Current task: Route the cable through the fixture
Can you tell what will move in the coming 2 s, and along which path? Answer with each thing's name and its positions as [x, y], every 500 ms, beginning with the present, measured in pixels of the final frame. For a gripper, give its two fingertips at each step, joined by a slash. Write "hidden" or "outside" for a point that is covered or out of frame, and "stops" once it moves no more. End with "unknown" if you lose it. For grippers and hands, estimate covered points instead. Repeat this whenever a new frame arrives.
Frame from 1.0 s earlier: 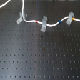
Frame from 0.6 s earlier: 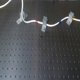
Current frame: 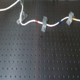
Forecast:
white cable with colored bands: [30, 22] [31, 21] [31, 23] [32, 22] [32, 22]
robot gripper: [21, 5]/[23, 5] [23, 5]/[25, 5] [24, 4]/[25, 4] [23, 3]/[24, 3] [21, 3]/[23, 3]

